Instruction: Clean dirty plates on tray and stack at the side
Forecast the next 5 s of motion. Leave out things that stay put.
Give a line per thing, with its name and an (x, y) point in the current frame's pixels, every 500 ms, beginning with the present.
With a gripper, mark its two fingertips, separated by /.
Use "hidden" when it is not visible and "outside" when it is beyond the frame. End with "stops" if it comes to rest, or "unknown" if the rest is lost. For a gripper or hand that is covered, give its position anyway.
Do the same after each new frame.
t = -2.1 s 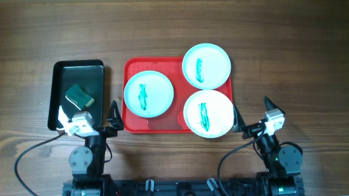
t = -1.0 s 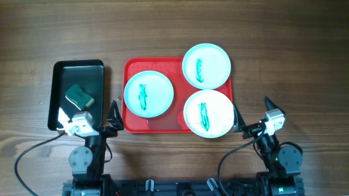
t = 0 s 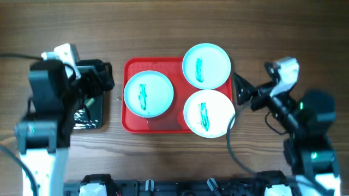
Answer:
green sponge: (80, 97) (80, 99) (80, 99) (80, 99) (80, 99) (80, 99) (80, 100) (83, 100) (94, 94) (105, 87) (131, 89)
robot's left gripper: (79, 74)/(108, 65) (89, 75)/(116, 64) (80, 84)/(103, 70) (82, 89)/(103, 74) (78, 100)/(94, 87) (76, 103)/(82, 97) (79, 102)/(85, 97) (78, 103)/(83, 98) (82, 101)/(82, 101) (96, 85)/(96, 85) (135, 88)/(135, 88)
robot's right gripper: (234, 72)/(263, 62) (216, 52)/(237, 57) (166, 87)/(182, 86) (169, 92)/(175, 92) (170, 94)/(170, 94) stops

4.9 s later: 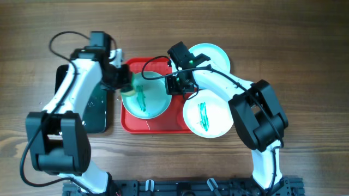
green sponge: (128, 86) (140, 96) (144, 97) (145, 97) (148, 94) (142, 86) (137, 94) (146, 100) (154, 98) (156, 87) (107, 92)
robot's left gripper: (129, 85)/(129, 85) (139, 92)/(139, 92) (149, 102)/(149, 102) (141, 83)/(141, 83) (147, 99)/(147, 99) (153, 85)/(153, 85) (137, 98)/(137, 98) (151, 89)/(151, 89) (139, 98)/(139, 98) (157, 88)/(157, 88) (103, 86)/(103, 86)

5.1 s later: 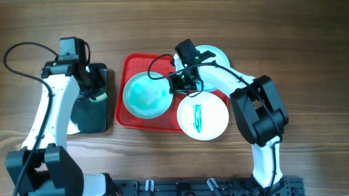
green sponge: (98, 94) (97, 96) (97, 96) (97, 96) (97, 92) (98, 87) (112, 85) (135, 84) (141, 89) (149, 94) (146, 84)
light teal plate: (148, 95) (157, 79) (163, 64) (152, 86) (147, 92) (143, 95) (144, 91) (148, 83) stops
robot's left gripper: (96, 89)/(96, 89) (95, 93)/(95, 93) (94, 92)/(95, 91) (94, 92)/(95, 91) (94, 91)/(94, 91) (94, 90)/(94, 90) (115, 76)/(115, 76) (140, 81)/(140, 81) (136, 88)/(136, 88) (162, 98)/(162, 98) (135, 87)/(135, 87)
robot's right gripper: (171, 93)/(171, 93) (178, 73)/(178, 73) (176, 63)/(176, 63) (170, 75)/(170, 75) (151, 87)/(162, 77) (157, 86)/(157, 86) (167, 82)/(173, 84) (172, 85)/(172, 85) stops

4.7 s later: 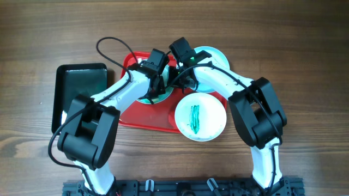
green sponge: (154, 94) (140, 77) (129, 67) (126, 69) (123, 70) stops
light teal plate: (151, 82) (149, 85) (154, 81) (166, 67) (174, 55) (192, 60) (220, 69) (262, 84) (261, 86) stops
robot's left gripper: (152, 92)/(152, 92) (134, 74)/(134, 74) (122, 66)/(122, 66) stops
robot's right gripper: (174, 84)/(174, 84) (174, 85)/(174, 85) (175, 78)/(175, 78) (176, 67)/(176, 66) (188, 56)/(188, 56) (187, 68)/(187, 68) (258, 67)/(258, 67) (282, 100)/(285, 103) (236, 91)/(243, 94) (224, 95)/(229, 96) (226, 87)/(227, 87)

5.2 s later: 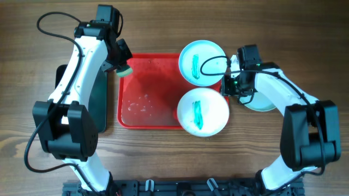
green sponge: (123, 70) (123, 70) (124, 70) (140, 87) (146, 99) (152, 107) (153, 102) (148, 93) (158, 97) (152, 102) (148, 104)
white plate: (203, 112) (200, 114) (165, 103) (155, 96) (152, 95) (151, 96) (152, 95) (151, 95) (151, 96) stops
robot's left gripper: (121, 65)/(122, 65) (121, 65)/(122, 65) (121, 65)/(122, 65) (134, 83)/(134, 83) (161, 95)/(162, 95) (147, 93)/(147, 93) (135, 89)/(135, 89) (165, 96)/(165, 96) (160, 88)/(160, 88) (134, 93)/(134, 93) (169, 89)/(169, 89)
robot's right gripper: (221, 91)/(231, 91) (222, 113)/(226, 114) (180, 96)/(186, 98) (177, 92)/(177, 92) stops

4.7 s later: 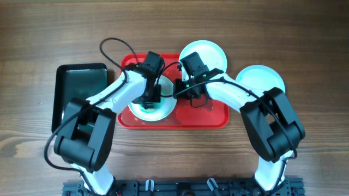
green sponge: (149, 104) (147, 104) (146, 104) (145, 104) (142, 93) (139, 81) (137, 75) stops
white plate: (152, 97) (152, 99) (152, 100) (152, 102) (163, 91) (175, 80) (181, 72) (185, 74) (191, 81) (222, 84) (253, 87)
robot's left gripper: (150, 101)/(150, 101) (152, 86)/(152, 86) (169, 98)/(169, 98) (145, 101)/(145, 101) (140, 69)/(140, 69) (137, 69)/(137, 69) stops
robot's right gripper: (174, 95)/(175, 95) (175, 94)/(175, 94) (174, 95)/(174, 95) (173, 97)/(174, 97) (190, 99)/(191, 99) (204, 86)/(205, 86) (194, 69)/(194, 69) (192, 70)/(192, 70) (217, 71)/(218, 71) (281, 98)/(281, 98) (245, 67)/(252, 71)

